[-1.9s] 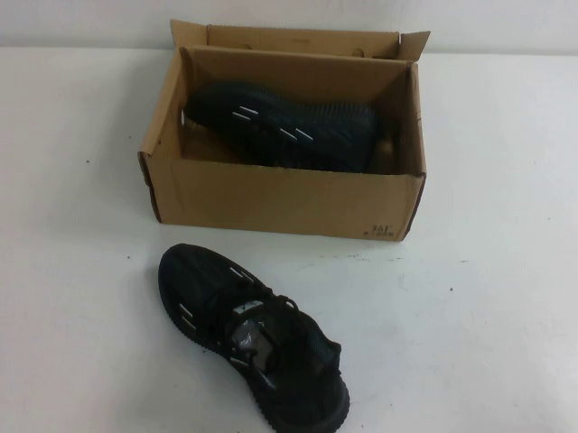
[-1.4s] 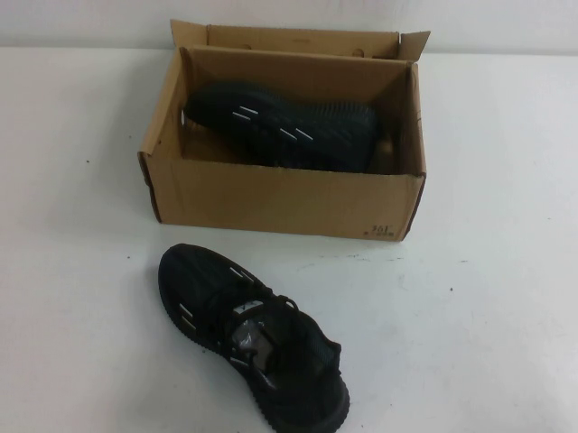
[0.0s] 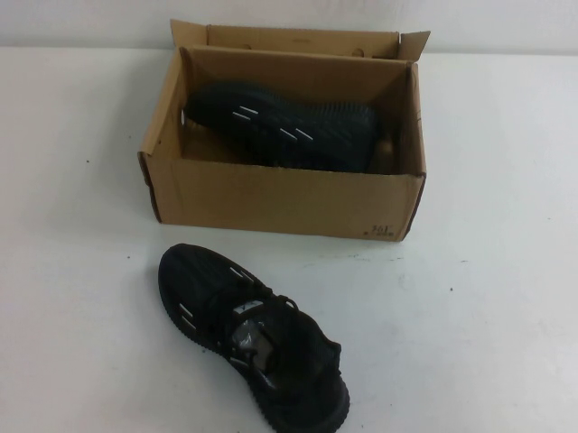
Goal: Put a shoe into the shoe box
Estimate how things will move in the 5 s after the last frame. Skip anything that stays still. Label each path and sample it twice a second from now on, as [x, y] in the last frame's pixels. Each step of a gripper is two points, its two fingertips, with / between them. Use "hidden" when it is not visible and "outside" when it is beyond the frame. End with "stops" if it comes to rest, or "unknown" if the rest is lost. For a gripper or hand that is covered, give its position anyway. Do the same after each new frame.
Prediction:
black sneaker with tongue label: [255, 336] [255, 336] [255, 336] [255, 336] [255, 335] [257, 332] [258, 325] [308, 307] [358, 292] [349, 285] [341, 286]
robot's left gripper: outside outside outside outside outside outside [18, 356]/[18, 356] [157, 316]/[157, 316] [167, 269]/[181, 257] [182, 280]/[207, 237] [232, 257]/[235, 244]
robot's right gripper: outside outside outside [438, 272]/[438, 272] [236, 363]/[253, 338] [228, 374]/[240, 360] [253, 336]/[254, 335] [348, 298]/[349, 296] [382, 303]/[382, 301] [371, 290]/[372, 289] [364, 292]/[365, 291]

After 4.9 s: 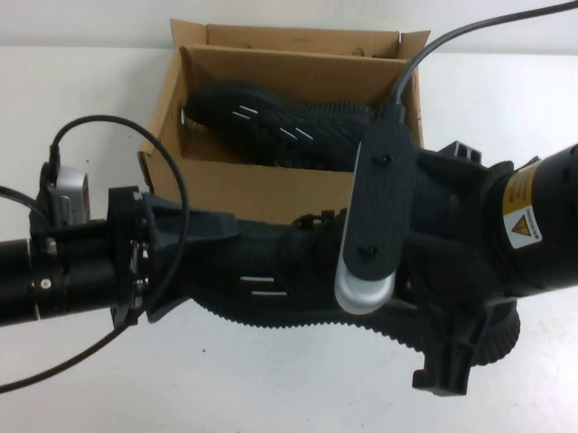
black sneaker with tongue label: [341, 285] [341, 292] [340, 299] [342, 295] [346, 284] [341, 283] [329, 247] [321, 164] [312, 81] [292, 117] [258, 154]
brown cardboard shoe box: [284, 137] [284, 137] [284, 137] [284, 137] [284, 137] [284, 137] [285, 138] [285, 139] [285, 140] [283, 146] [272, 147]
black sneaker with white stripes: [284, 127] [284, 127] [284, 127] [284, 127] [284, 127] [284, 127] [284, 128] [284, 129] [284, 130] [282, 138] [274, 138]
robot's left gripper: [228, 264]/[236, 231] [233, 258]/[236, 250] [222, 255]/[228, 250] [225, 237]/[230, 233] [226, 233]/[231, 229] [224, 231]/[229, 228] [207, 230]/[231, 206] [87, 182]/[96, 150] [69, 191]/[69, 191] [68, 189]/[68, 189] [67, 187]/[67, 186]
robot's right gripper: [365, 293]/[366, 291] [347, 327]/[365, 273] [345, 312]/[409, 289] [340, 194]/[397, 236] [324, 228]/[374, 272] [284, 251]/[289, 255] [278, 240]/[279, 242] [331, 103]/[332, 105] [305, 28]/[306, 29] [282, 71]/[283, 72] [246, 129]/[247, 130]

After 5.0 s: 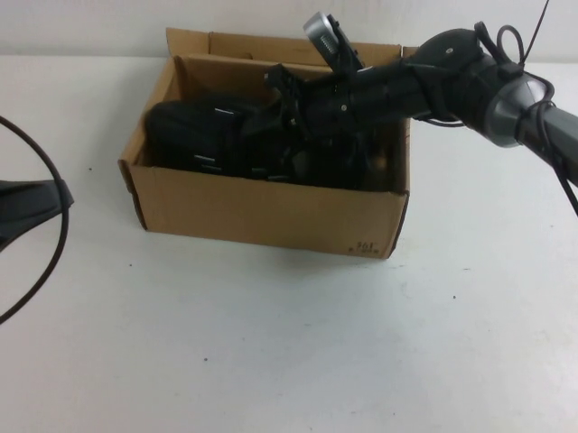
black sneaker with tongue label: [258, 154] [259, 164] [260, 173] [261, 180] [263, 181] [264, 181] stops
robot's left gripper: [67, 187]/[67, 186] [67, 186]/[67, 185] [66, 185]/[67, 185] [66, 184]/[66, 184] [62, 172]/[62, 172] [49, 190]/[50, 190] outside outside outside outside outside
robot's right gripper: [246, 129]/[247, 130] [249, 150]/[250, 151] [254, 134]/[255, 135] [251, 161]/[251, 161] [230, 132]/[268, 160] [312, 34]/[331, 37] outside outside outside outside outside

